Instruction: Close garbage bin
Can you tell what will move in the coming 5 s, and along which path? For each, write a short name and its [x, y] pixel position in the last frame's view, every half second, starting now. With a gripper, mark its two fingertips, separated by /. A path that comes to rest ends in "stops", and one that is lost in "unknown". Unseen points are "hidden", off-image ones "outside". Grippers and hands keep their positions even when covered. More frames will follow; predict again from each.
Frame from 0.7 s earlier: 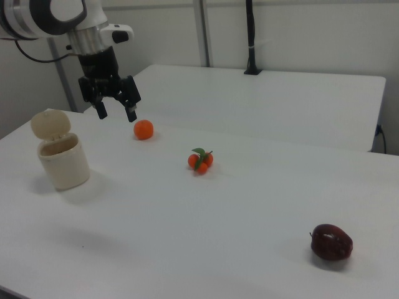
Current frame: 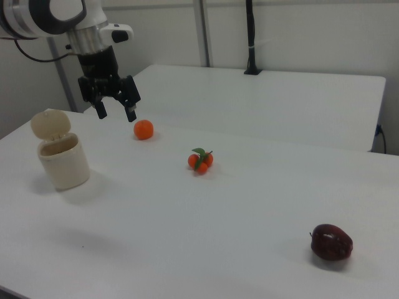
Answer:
cream garbage bin lid: [51, 125] [51, 125] [51, 125] [51, 125] [51, 125] [51, 125] [51, 125] [52, 130] [54, 136] [57, 142] [58, 144]
gripper: [132, 120]/[106, 118] [129, 125]/[115, 123] [119, 124]/[118, 124] [93, 106]/[92, 106] [65, 99]/[65, 99] [50, 98]/[50, 98] [48, 109]/[48, 109] [47, 123]/[47, 123] [54, 130]/[54, 130] [61, 142]/[61, 142] [62, 147]/[62, 147]

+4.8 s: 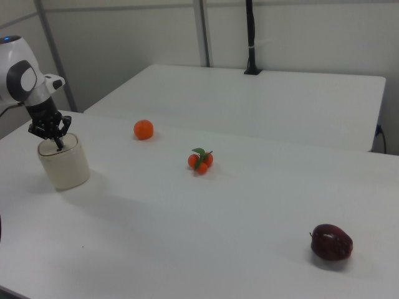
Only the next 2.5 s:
gripper: [62, 146]/[62, 146] [63, 147]/[62, 147] [62, 147]/[62, 147] [75, 130]/[75, 130] [109, 126]/[109, 126] [125, 126]/[117, 125]

